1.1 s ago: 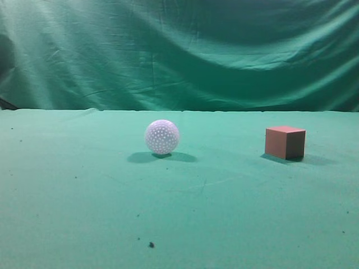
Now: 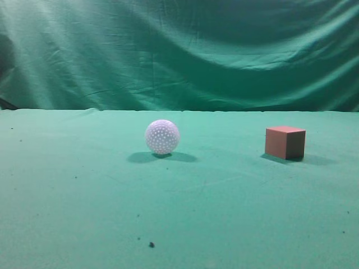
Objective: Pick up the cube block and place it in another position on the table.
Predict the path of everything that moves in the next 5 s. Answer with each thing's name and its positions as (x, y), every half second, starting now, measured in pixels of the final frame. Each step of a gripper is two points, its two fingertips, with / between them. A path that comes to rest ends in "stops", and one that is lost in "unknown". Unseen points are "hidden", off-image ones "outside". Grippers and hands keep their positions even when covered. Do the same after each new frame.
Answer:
red cube block: (285, 142) (285, 142) (285, 142) (285, 142) (285, 142) (282, 143) (280, 129) (293, 107) (301, 112) (300, 124) (300, 124)
black robot gripper: outside outside outside outside (303, 52)/(328, 56) (270, 116)/(310, 116) (272, 132)/(298, 130) (285, 111)/(308, 108) (288, 112)/(318, 111) (287, 92)/(321, 90) (308, 31)/(317, 31)

